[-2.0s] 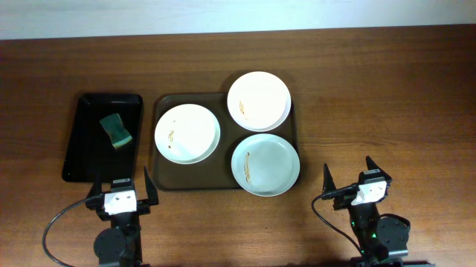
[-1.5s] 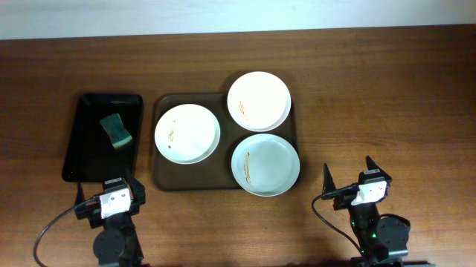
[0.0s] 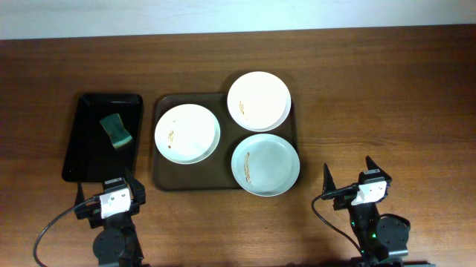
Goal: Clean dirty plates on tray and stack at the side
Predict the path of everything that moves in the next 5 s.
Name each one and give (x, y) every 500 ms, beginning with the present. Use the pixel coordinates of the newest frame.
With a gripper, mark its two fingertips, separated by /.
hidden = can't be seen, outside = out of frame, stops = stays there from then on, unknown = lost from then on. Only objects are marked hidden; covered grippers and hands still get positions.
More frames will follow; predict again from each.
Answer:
green and yellow sponge: (116, 131) (116, 131) (116, 131) (116, 131) (116, 131) (116, 131) (116, 131) (116, 131) (116, 131) (118, 128) (138, 131)
robot's left gripper: (81, 183)/(124, 171) (81, 183)/(124, 171) (81, 183)/(124, 171) (96, 158)/(144, 157) (92, 108)/(140, 111) (105, 91)/(147, 91) (99, 110)/(136, 100) (77, 122)/(112, 111) (89, 127)/(121, 116) (118, 130)/(126, 126) (144, 106)/(144, 106)
robot's right gripper: (326, 165)/(365, 157) (326, 165)/(365, 157) (326, 164)/(365, 157) (332, 160)/(374, 152) (344, 152)/(389, 145) (298, 85)/(329, 81) (243, 92)/(267, 93) (212, 125)/(226, 125) (216, 134)/(216, 134) (216, 140)/(216, 140) (216, 139)/(217, 139)

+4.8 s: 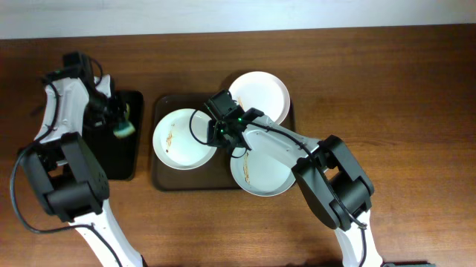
green and yellow sponge: (123, 122) (162, 144) (174, 126) (175, 135) (155, 126) (129, 109) (109, 95) (112, 97) stops
cream white plate: (185, 139) (186, 142) (187, 133) (186, 140) (186, 135) (188, 126) (219, 117) (338, 113) (343, 128) stops
pale blue plate: (264, 165) (264, 165) (264, 165) (264, 165) (264, 165) (264, 165) (264, 165) (264, 165) (264, 165) (263, 163) (249, 156)
robot's left gripper: (125, 122)/(125, 122) (174, 134)/(174, 134) (176, 127)/(176, 127) (189, 131)/(189, 131) (158, 90)/(158, 90) (109, 87)/(109, 87) (109, 87)/(109, 87) (114, 89)/(114, 89) stops
robot's right gripper: (216, 139)/(216, 139) (217, 139)/(217, 139) (217, 137)/(217, 137) (216, 139)/(217, 139) (218, 142)/(218, 142) (222, 111)/(222, 111) (232, 109)/(232, 108) (376, 134)/(376, 134) (293, 146)/(310, 152) (289, 164)/(296, 166) (288, 167)/(288, 167)

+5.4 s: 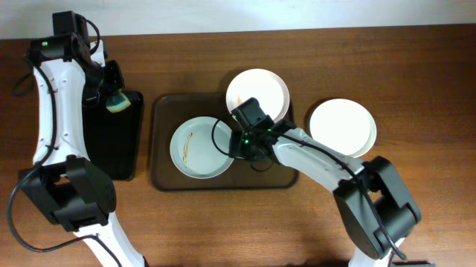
green and yellow sponge: (117, 99) (151, 100) (184, 142) (188, 133) (200, 129) (190, 131) (169, 117) (150, 92) stops
pale blue plate: (203, 148) (202, 142) (197, 149) (205, 135) (198, 143) (195, 145) (200, 144) (216, 133) (230, 121) (269, 125) (342, 126)
robot's left gripper: (117, 92)/(117, 92) (150, 92)/(150, 92) (189, 136)/(189, 136) (191, 132)/(191, 132) (201, 118)/(201, 118) (192, 135)/(192, 135) (177, 107)/(177, 107) (152, 86)/(152, 86) stops
robot's right gripper: (236, 151)/(237, 151) (232, 145)/(232, 145) (229, 147)/(230, 147) (233, 143)/(234, 143) (228, 147)/(228, 147) (225, 150)/(225, 150) (225, 151)/(225, 151) (255, 126)/(255, 126) (243, 113)/(243, 113) (321, 102)/(321, 102) (365, 138)/(375, 144)

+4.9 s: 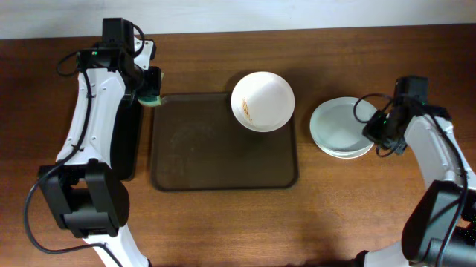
green and yellow sponge: (151, 92) (151, 92) (151, 93) (151, 93) (151, 93) (151, 93) (155, 97) (169, 110) (182, 122) (192, 131) (200, 135)
pinkish white plate: (263, 101) (262, 103) (261, 107) (237, 144) (230, 155) (219, 145) (208, 136) (204, 134) (200, 133) stops
robot's left gripper: (152, 87)/(152, 87) (152, 87)/(152, 87) (152, 87)/(152, 87) (152, 88)/(152, 88) (152, 88)/(152, 88) (152, 87)/(152, 87) (152, 88)/(152, 88) (161, 96)/(161, 96) (190, 119)/(190, 119) (188, 147)/(188, 147) (203, 118)/(203, 118)
robot's right gripper: (376, 138)/(376, 138) (285, 103)/(297, 109) (280, 126)/(283, 128) (241, 116)/(257, 110) (242, 137)/(250, 124) (248, 136)/(248, 136) (231, 135)/(237, 136) (233, 132)/(233, 132) (233, 136)/(233, 136) (227, 138)/(228, 138) (229, 137)/(229, 137)

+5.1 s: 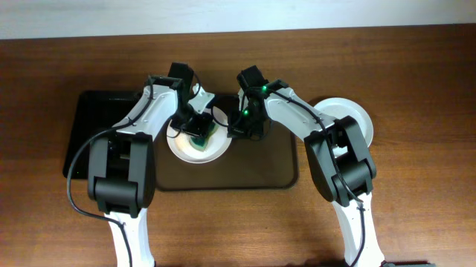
green and yellow sponge: (202, 136) (177, 137) (185, 135) (176, 118) (153, 90) (153, 90) (153, 90) (153, 91) (149, 97) (121, 125) (110, 135)
pinkish white plate: (199, 133) (196, 139) (196, 136) (206, 132) (231, 122) (257, 101) (254, 109) (288, 122) (340, 128) stops
robot's left gripper: (207, 135)/(207, 135) (179, 137)/(179, 137) (178, 129)/(178, 129) (189, 106)/(189, 106) (154, 88)/(154, 88) (154, 87)/(154, 87) (153, 88)/(153, 88) (156, 87)/(156, 87) (151, 98)/(151, 98) (104, 132)/(107, 131) (63, 86)/(103, 71)
robot's right gripper: (229, 137)/(229, 137) (227, 138)/(227, 138) (226, 138)/(226, 138) (226, 138)/(227, 138) (272, 114)/(272, 114) (284, 104)/(284, 104) (273, 117)/(273, 117) (373, 112)/(374, 112) (349, 122)/(370, 133) (320, 117)/(346, 125) (352, 100)/(393, 112)

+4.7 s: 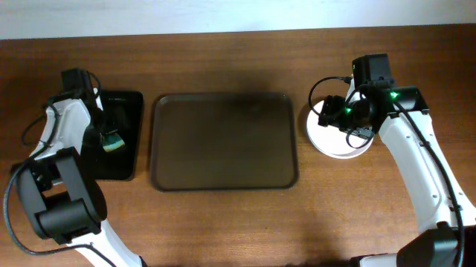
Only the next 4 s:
robot's left gripper: (92, 139)/(124, 126) (63, 86)/(103, 71) (64, 86)/(103, 71) (64, 86)/(103, 71) (64, 86)/(103, 71) (68, 124)/(117, 116) (109, 169)/(152, 168) stops
robot's right gripper: (320, 117)/(346, 125) (375, 116)/(422, 128) (366, 154)/(405, 163) (341, 157)/(376, 161) (333, 161)/(368, 161) stops

